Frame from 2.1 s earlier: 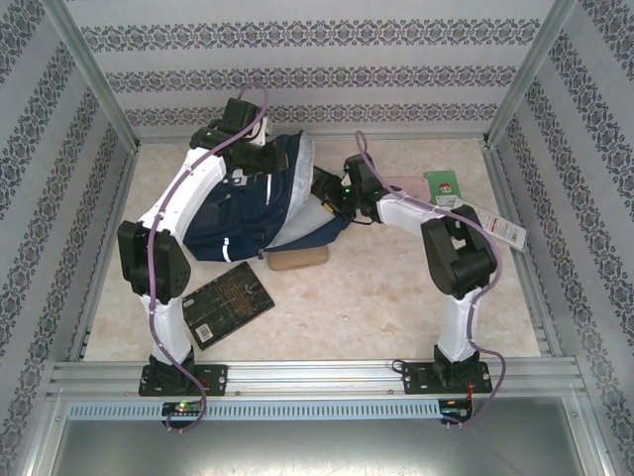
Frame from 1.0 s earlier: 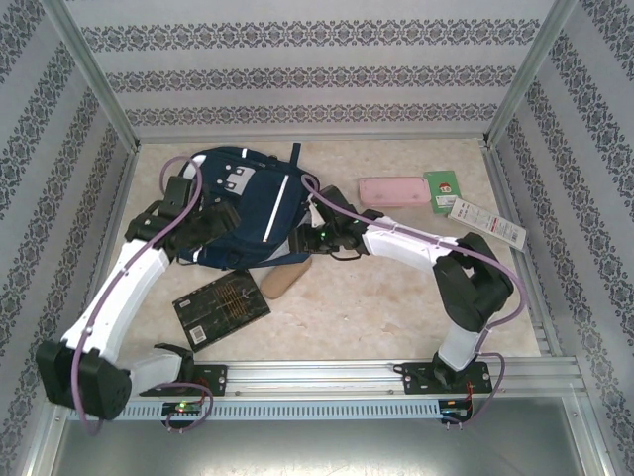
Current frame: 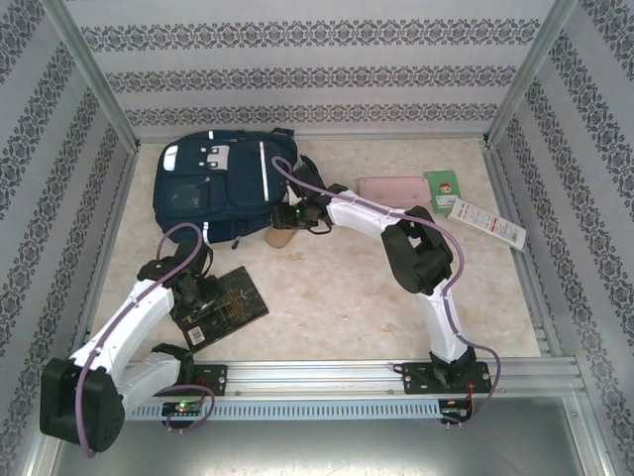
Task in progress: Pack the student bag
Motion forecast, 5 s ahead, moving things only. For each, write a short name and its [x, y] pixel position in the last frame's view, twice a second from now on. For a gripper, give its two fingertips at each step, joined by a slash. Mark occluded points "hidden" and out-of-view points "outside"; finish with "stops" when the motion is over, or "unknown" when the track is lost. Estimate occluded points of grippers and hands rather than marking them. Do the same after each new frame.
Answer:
black paperback book: [220, 309] [220, 309] [229, 302] [244, 293] [251, 289] [248, 290] [251, 283] [253, 273] [261, 250] [277, 216] [290, 203]
robot's left gripper: [191, 316]/[217, 297] [199, 324]/[209, 316] [205, 312]/[213, 307] [231, 263]/[237, 260] [213, 276]/[232, 265] [219, 302]/[237, 289] [224, 299]/[238, 286] [243, 281]/[250, 274] [253, 242]/[256, 239] [273, 208]/[275, 206] [276, 204]/[278, 201]
robot's right gripper: [276, 223]/[288, 223] [236, 268]/[242, 267] [247, 280]/[250, 279] [268, 296]/[272, 295] [267, 275]/[279, 272] [268, 276]/[280, 273] [263, 279]/[274, 277] [264, 274]/[276, 272] [279, 242]/[296, 246] [290, 205]/[301, 218] [304, 200]/[304, 201]

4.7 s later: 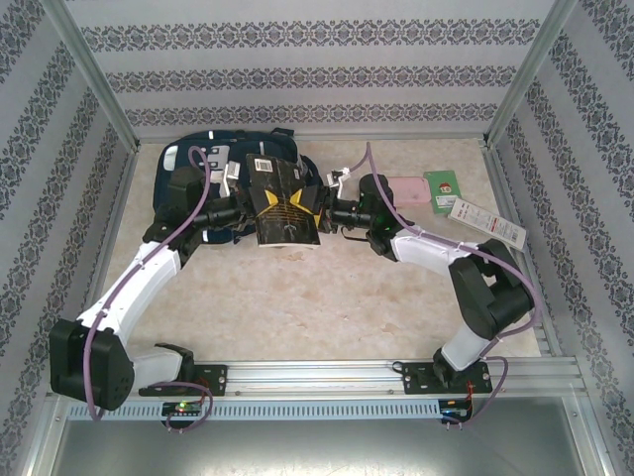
black paperback book: [283, 202] [295, 203] [328, 205] [331, 201] [330, 197] [331, 195] [335, 190] [334, 182] [335, 190] [325, 179] [325, 178]
robot's left gripper: [275, 203]/[277, 200] [277, 203]/[283, 197] [273, 193]/[287, 187] [290, 200]/[301, 186] [293, 191]/[302, 175] [313, 202]/[318, 196] [318, 186]/[319, 183] [320, 177]/[321, 173] [317, 188]/[319, 185] [311, 174]/[312, 171] [309, 179]/[310, 176]
robot's right gripper: [291, 201]/[297, 213] [312, 197]/[312, 200] [343, 200]/[344, 203] [345, 195]/[346, 198] [346, 191]/[347, 194] [346, 191]/[347, 194] [344, 181]/[349, 199] [339, 182]/[342, 197] [345, 190]/[346, 196] [344, 190]/[345, 199] [345, 184]/[346, 198]

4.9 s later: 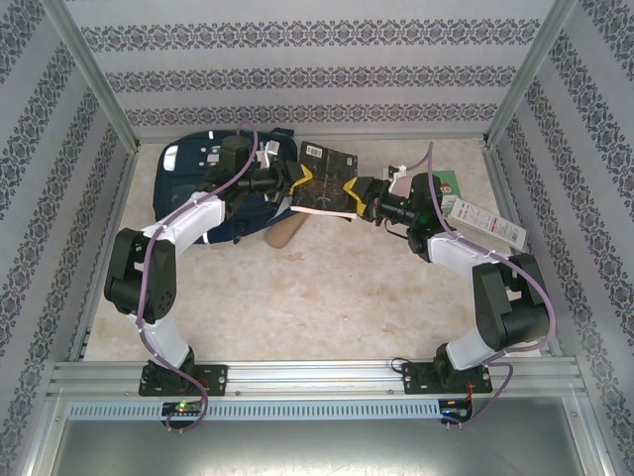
navy blue backpack: [233, 184] [233, 184] [233, 184] [233, 184] [233, 184] [233, 184] [233, 184] [252, 193] [248, 195] stops
black paperback book: [325, 179] [324, 172] [327, 175] [333, 185] [339, 194] [343, 203] [335, 202] [285, 184] [252, 187] hidden hidden
tan glasses case: [287, 225] [287, 225] [287, 225] [287, 225] [287, 225] [287, 225] [285, 228] [281, 244] stops
robot's left gripper: [309, 179]/[310, 176] [312, 161]/[312, 158] [311, 169]/[311, 165] [308, 182]/[310, 179] [284, 179]/[298, 172] [285, 184]/[297, 184] [280, 170]/[281, 170] [258, 166]/[258, 166] [260, 172]/[261, 172] [267, 177]/[267, 177] [264, 177]/[265, 177]
robot's right gripper: [345, 186]/[346, 196] [336, 180]/[337, 200] [336, 169]/[333, 189] [347, 183]/[347, 184] [353, 194]/[353, 197] [361, 206]/[362, 209] [350, 199]/[351, 202] [299, 178]/[300, 181] [261, 186]/[262, 189] [247, 182]/[250, 188] [256, 192]/[264, 200]

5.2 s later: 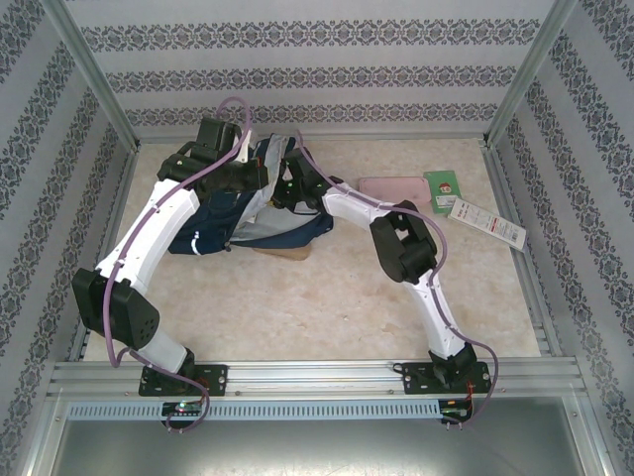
pink pencil case: [394, 191] [394, 191] [394, 191] [394, 191] [394, 191] [377, 215] [367, 237] [362, 241] [355, 234] [348, 227] [351, 231]
robot's left gripper: [265, 178]/[266, 178] [265, 178]/[266, 178] [262, 183]/[263, 183] [253, 180]/[253, 180] [253, 180]/[253, 180] [253, 180]/[254, 180] [256, 180]/[256, 180] [259, 181]/[259, 181] stops
robot's right gripper: [258, 194]/[262, 197] [243, 195]/[247, 197] [263, 200]/[270, 205] [346, 191]/[356, 197] [381, 170]/[391, 176] [360, 192]/[371, 196] [350, 231]/[371, 235] [357, 238]/[384, 257] [342, 226]/[369, 244] [332, 218]/[363, 229] [340, 233]/[372, 235]

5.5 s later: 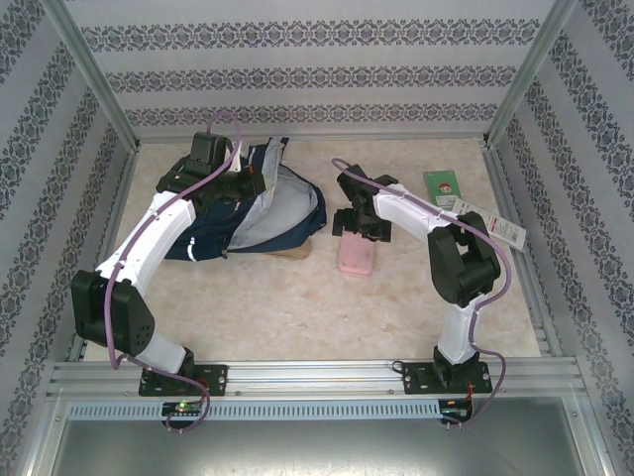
pink pencil case: [359, 243] [354, 242] [350, 241] [347, 239] [349, 240] [350, 241] [351, 243] [352, 240] [341, 221] [295, 187] [285, 199]
robot's right gripper: [343, 233]/[377, 238] [339, 241]/[372, 248] [336, 239]/[368, 246] [330, 240]/[363, 244] [335, 242]/[369, 244] [330, 247]/[363, 246] [337, 257]/[370, 256] [339, 259]/[368, 260] [329, 238]/[360, 239] [277, 203]/[306, 210] [259, 207]/[286, 217]

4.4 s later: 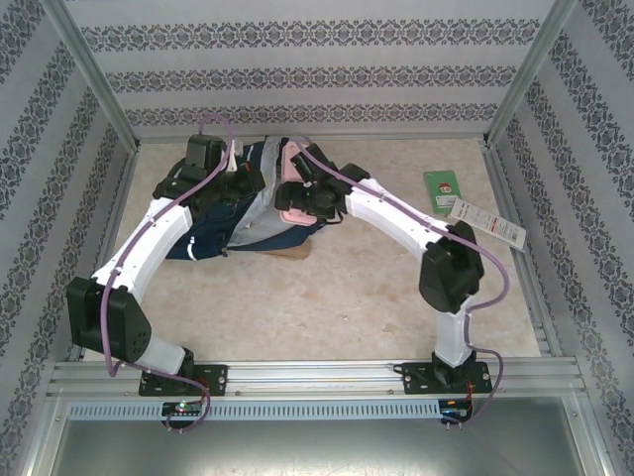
pink pencil case: [297, 184] [285, 198] [282, 200] [284, 201] [286, 199] [285, 202] [286, 205] [286, 205] [286, 206] [285, 206] hidden
robot's right gripper: [285, 203]/[315, 209] [264, 207]/[290, 217] [258, 213]/[288, 223] [261, 215]/[292, 225] [268, 215]/[300, 222] [263, 225]/[295, 228] [260, 216]/[291, 224] [271, 231]/[304, 232] [268, 226]/[301, 227] [271, 230]/[304, 231] [272, 241]/[306, 237]

